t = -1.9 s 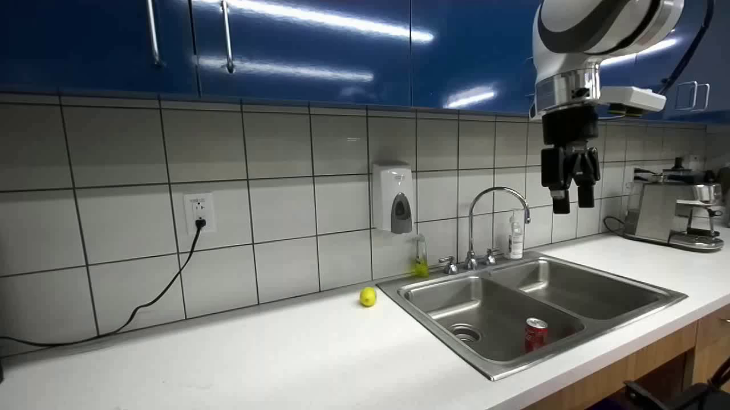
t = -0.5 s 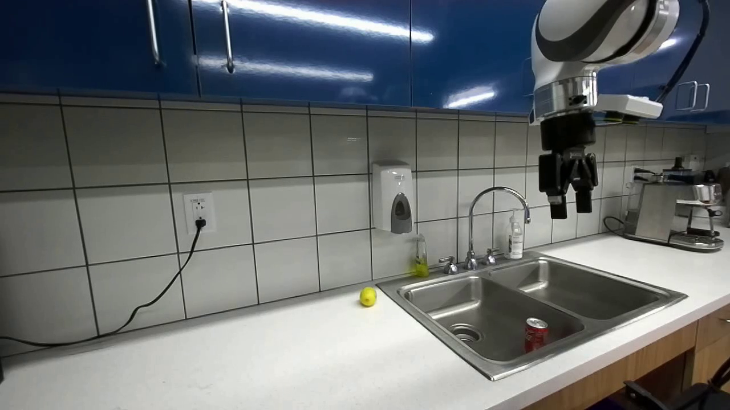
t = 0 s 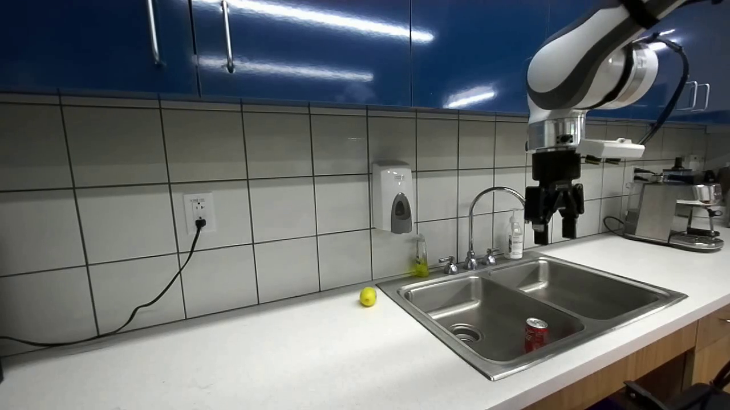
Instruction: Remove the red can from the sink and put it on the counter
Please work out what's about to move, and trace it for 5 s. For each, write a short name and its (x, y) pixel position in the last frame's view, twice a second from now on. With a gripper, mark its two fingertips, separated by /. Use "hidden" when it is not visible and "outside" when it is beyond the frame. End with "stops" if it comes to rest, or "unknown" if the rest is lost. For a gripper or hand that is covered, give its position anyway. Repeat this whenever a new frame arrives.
gripper: (566, 237)/(543, 244) (564, 258)/(539, 267) (568, 275)/(543, 284) (567, 289)/(542, 299) (564, 298)/(540, 308) (565, 310)/(541, 320) (565, 310)/(541, 321) (565, 311)/(541, 321) (571, 314)/(546, 324) (558, 319)/(533, 328) (551, 318)/(527, 327)

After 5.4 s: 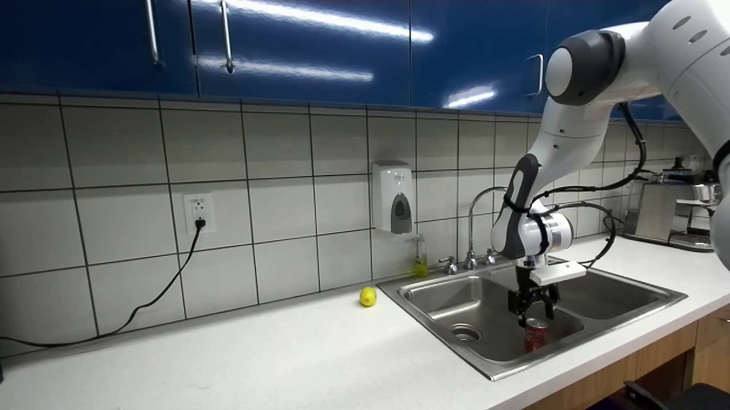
red soda can: (535, 336) (535, 336) (535, 336) (535, 336) (536, 336) (533, 335) (525, 328) (517, 317) (512, 313) (506, 308) (501, 300)
gripper: (549, 318)/(525, 326) (551, 321)/(527, 329) (553, 326)/(529, 334) (552, 328)/(528, 336) (547, 332)/(531, 338) (546, 332)/(530, 337) (535, 321)/(519, 327) (529, 308)/(514, 314) (525, 301)/(511, 308) (515, 298)/(503, 306) (511, 289)/(500, 298)

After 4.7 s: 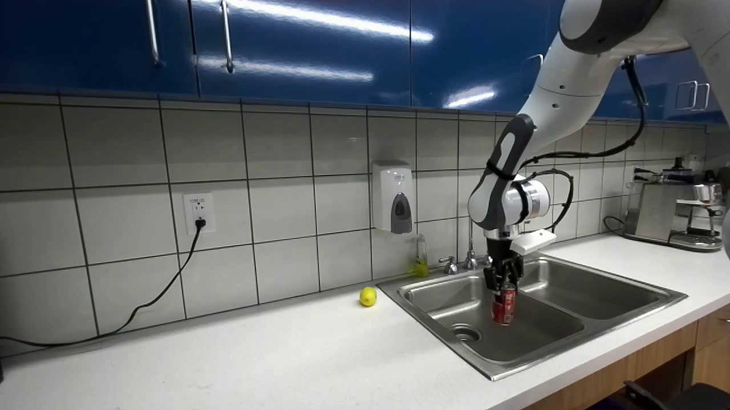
red soda can: (503, 304) (496, 300) (480, 301) (461, 307) (446, 315) (432, 328) (418, 341) (410, 344) stops
gripper: (513, 294)/(501, 302) (507, 288)/(497, 297) (488, 289)/(481, 299) (468, 293)/(464, 304) (452, 300)/(449, 313) (436, 312)/(435, 325) (421, 326)/(421, 340) (414, 326)/(413, 341) (413, 320)/(412, 340) (412, 315)/(410, 335) (409, 304)/(407, 323)

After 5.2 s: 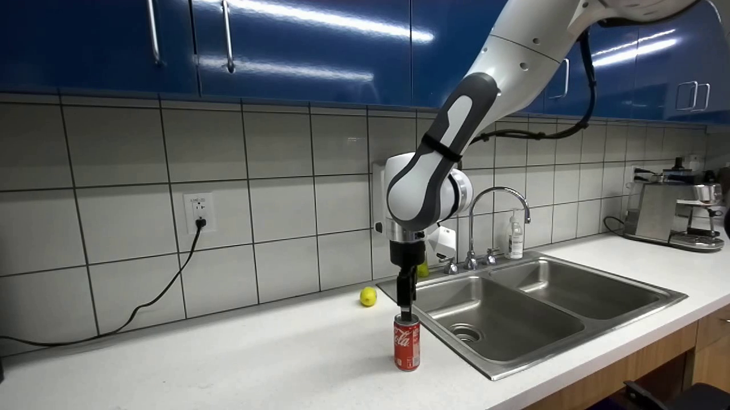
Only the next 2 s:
gripper: (410, 300)/(407, 319) (420, 289)/(417, 307) (448, 278)/(441, 294) (484, 272)/(472, 286) (518, 273)/(501, 286)

